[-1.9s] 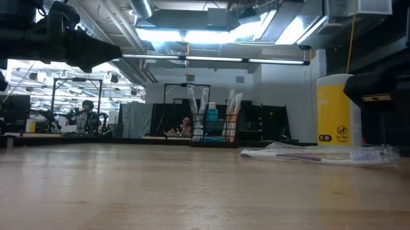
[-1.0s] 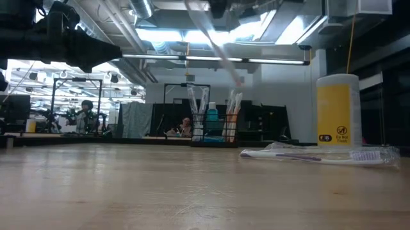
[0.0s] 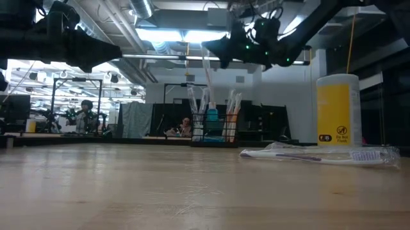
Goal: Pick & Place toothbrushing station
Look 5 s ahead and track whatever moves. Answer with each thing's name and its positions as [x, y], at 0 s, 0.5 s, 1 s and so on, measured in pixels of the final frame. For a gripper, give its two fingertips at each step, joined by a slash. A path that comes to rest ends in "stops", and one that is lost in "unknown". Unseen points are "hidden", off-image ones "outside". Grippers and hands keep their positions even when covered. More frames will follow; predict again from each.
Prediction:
wrapped orange toothbrush: [209, 75] [222, 89] [227, 107] [230, 111] stops
robot's right gripper: [201, 42]/[201, 42] [214, 57]/[214, 57] [220, 74]/[220, 74] [230, 85]/[230, 88] [228, 77]/[227, 85] [217, 36]/[215, 44] outside [220, 6]/[235, 14] [266, 65]/[281, 67] [268, 104]/[280, 104] [260, 128]/[271, 129]

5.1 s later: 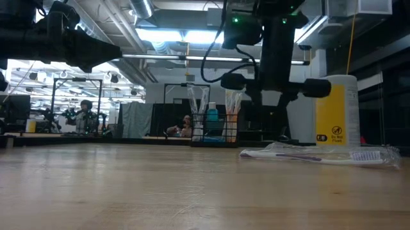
wrapped white toothbrush: [304, 150] [303, 150] [303, 150] [302, 150] [302, 150] [302, 150] [302, 150] [302, 150] [300, 148] [258, 128] [206, 91]
wrapped purple and white toothbrush: [320, 157] [320, 157] [320, 157] [320, 157] [320, 157] [320, 157] [320, 157] [320, 157] [320, 157] [318, 157] [309, 156]
robot's right gripper: [260, 130]/[272, 132] [266, 140]/[278, 141] [260, 148]/[271, 150] [252, 151]/[263, 154] [228, 95]/[234, 96] [269, 119]/[265, 119] [273, 131]/[266, 132] [272, 146]/[265, 145] [259, 148]/[258, 148] [229, 113]/[229, 113] [183, 45]/[183, 45]

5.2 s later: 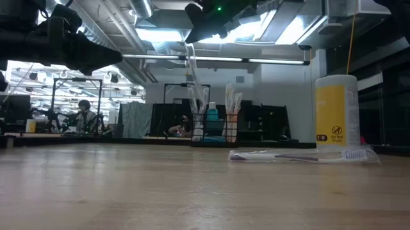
wrapped white toothbrush: [195, 79] [196, 87] [197, 95] [197, 94] [197, 93] [197, 99] [196, 104] [196, 108] [197, 112] stops
robot's right gripper: [187, 43]/[187, 43] [192, 54]/[192, 54] [193, 60]/[193, 60] [194, 60]/[194, 60] [196, 57]/[196, 57] [195, 64]/[195, 64] [192, 68]/[192, 68] [195, 80]/[195, 80] [193, 83]/[195, 83] [196, 74]/[198, 75] [227, 36]/[225, 41]

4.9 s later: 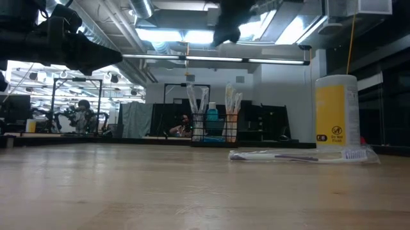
wrapped purple and white toothbrush: [304, 156] [304, 156] [304, 156] [304, 156] [305, 156] [305, 155] [311, 156] [318, 156] [324, 153] [324, 134] [324, 115]
robot's right gripper: [212, 45]/[212, 49] [291, 61]/[285, 66] [380, 108]/[371, 111] [394, 145]/[383, 146] [375, 147]/[365, 147] [365, 147]/[356, 146] [384, 156]/[373, 156] outside/[401, 152] [392, 152]/[381, 153] [399, 169]/[387, 169] [407, 168]/[406, 168]

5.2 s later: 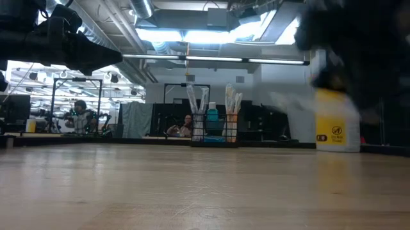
wrapped purple and white toothbrush: [324, 107] [197, 2] [200, 27] [204, 64] [204, 72] [196, 78] [194, 87] [192, 96] [192, 103] [192, 108] [192, 109]
robot's right gripper: [364, 119]/[364, 119] outside outside [196, 28]/[196, 28] [192, 40]/[192, 40] [183, 52]/[183, 52] [180, 60]/[180, 60] [180, 68]/[180, 68] [180, 73]/[178, 76] [181, 70]/[177, 78] outside

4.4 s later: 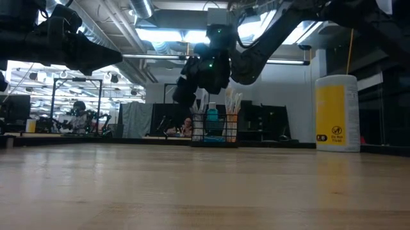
robot's right gripper: [182, 74]/[178, 82] [184, 13]/[178, 23] outside outside outside [307, 30]/[300, 40] [328, 66]/[319, 72] [334, 48]/[324, 57] stops

